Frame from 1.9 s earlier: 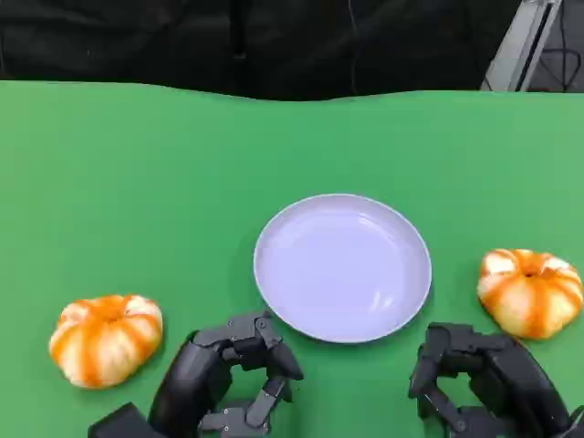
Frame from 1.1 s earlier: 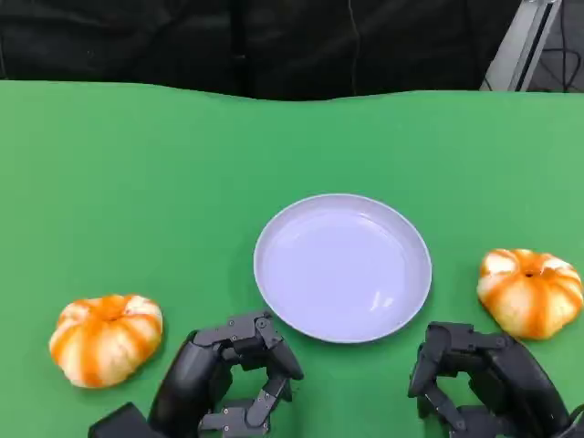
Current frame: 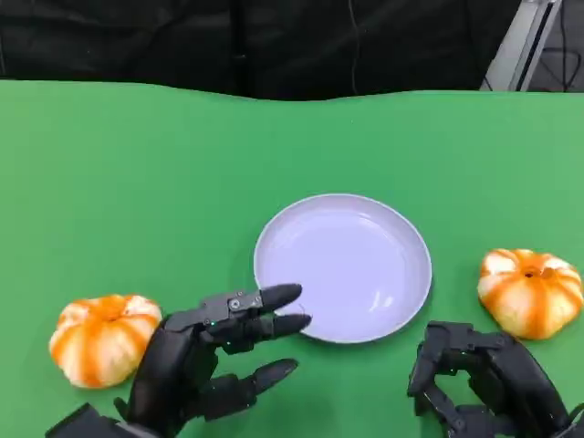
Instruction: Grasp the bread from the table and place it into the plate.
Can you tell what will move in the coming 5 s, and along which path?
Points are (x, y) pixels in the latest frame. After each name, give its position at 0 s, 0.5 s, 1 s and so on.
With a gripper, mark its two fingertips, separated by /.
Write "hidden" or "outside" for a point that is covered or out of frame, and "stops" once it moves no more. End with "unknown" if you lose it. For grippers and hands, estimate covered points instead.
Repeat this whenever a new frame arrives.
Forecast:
orange-striped bread bun: (106, 340) (106, 340) (106, 340) (106, 340) (106, 340) (106, 340) (101, 337) (99, 335) (98, 333) stops
left gripper: (297, 363)/(301, 288) (262, 348)/(263, 246) (216, 340)/(219, 242) (186, 342)/(185, 247) (163, 345)/(160, 256) (146, 363)/(142, 281) (137, 372)/(133, 300) (134, 364)/(129, 299) (129, 357)/(125, 293) (123, 354)/(123, 290) (119, 353)/(122, 294)

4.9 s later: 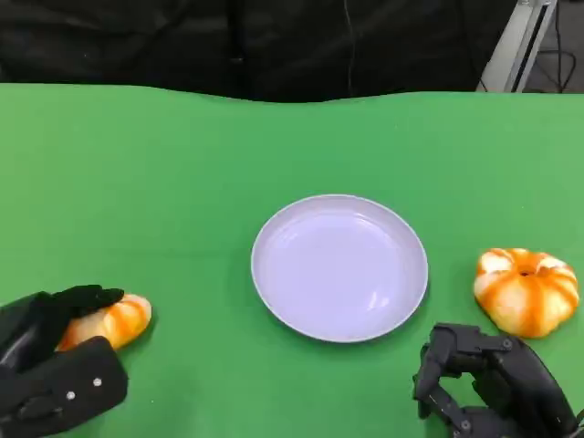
orange-striped bread bun: (98, 332) (92, 325) (107, 316) (146, 295) (214, 265) (273, 256) (318, 261) (337, 258) (340, 280) (342, 297) (342, 297)
left gripper: (119, 355)/(124, 293) (119, 347)/(113, 297) (135, 347)/(126, 295) (170, 334)/(163, 278) (232, 306)/(231, 250) (287, 297)/(293, 242) (328, 301)/(340, 246) (342, 296)/(361, 244) (346, 289)/(363, 222) (346, 275)/(360, 196) (325, 239)/(336, 158)
right gripper: (429, 388)/(415, 398) (429, 388)/(415, 398) (426, 388)/(413, 398) (421, 388)/(407, 398) (414, 389)/(398, 399) (406, 391)/(390, 400) (397, 393)/(381, 402) (384, 402)/(367, 411) (381, 402)/(363, 411) stops

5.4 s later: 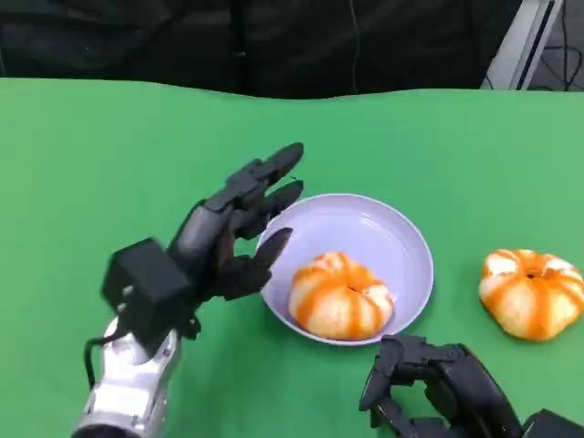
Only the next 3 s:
left gripper: (292, 229)/(302, 145) (229, 264)/(242, 170) (212, 312)/(219, 239) (247, 348)/(243, 270) (254, 367)/(259, 315) (252, 382)/(271, 367) (250, 394)/(280, 408)
right gripper: (378, 401)/(361, 409) (381, 402)/(363, 411) (383, 402)/(366, 411) (401, 398)/(385, 407) stops

